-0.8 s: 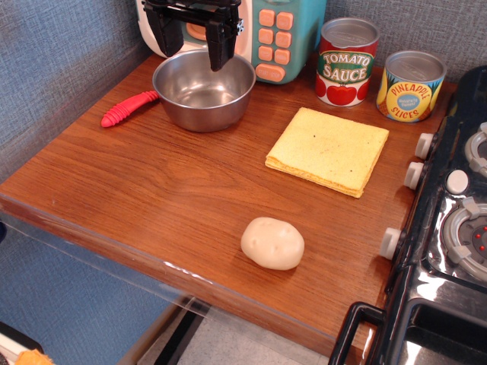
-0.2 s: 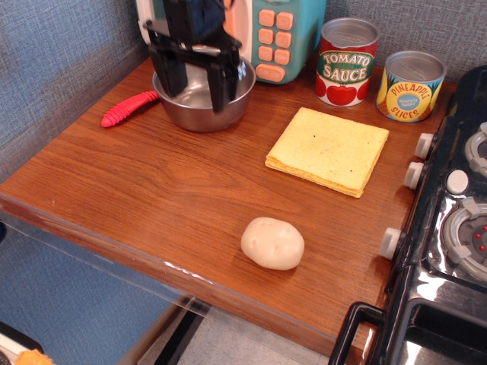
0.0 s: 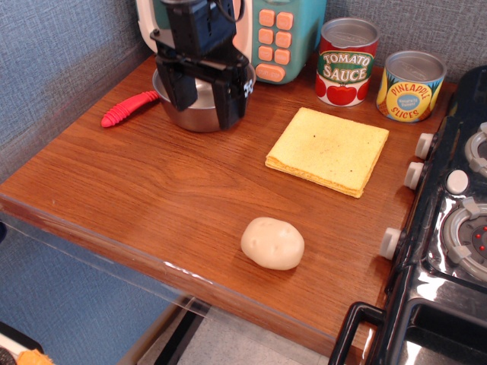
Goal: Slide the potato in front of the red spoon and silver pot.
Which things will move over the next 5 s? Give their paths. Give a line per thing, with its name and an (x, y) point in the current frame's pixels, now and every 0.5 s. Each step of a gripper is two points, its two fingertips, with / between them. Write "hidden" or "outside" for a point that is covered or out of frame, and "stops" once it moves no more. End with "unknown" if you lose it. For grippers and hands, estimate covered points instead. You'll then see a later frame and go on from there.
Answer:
beige toy potato: (272, 243) (272, 243) (272, 243) (278, 245) (284, 247) (286, 247) (285, 243) (270, 230) (181, 149) (101, 128) (78, 157)
black robot gripper: (185, 107)/(230, 126) (191, 190)/(225, 227) (237, 221)/(255, 273) (257, 209)/(273, 261) (277, 197)/(290, 248) (281, 204)/(293, 254) (279, 226)/(291, 274) (260, 217)/(280, 262) (166, 145)/(205, 171) (81, 132)/(131, 144) (59, 162)/(106, 172)

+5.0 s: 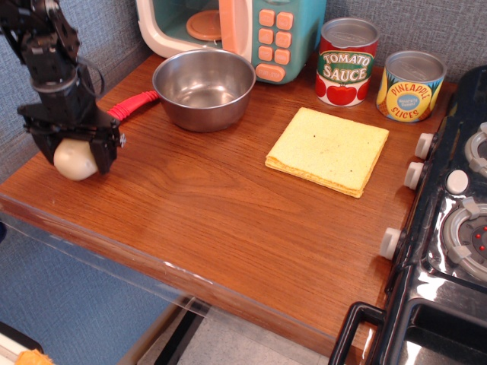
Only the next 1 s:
black robot gripper: (59, 162)/(106, 172) (55, 141)/(104, 151) (52, 120)/(101, 129)

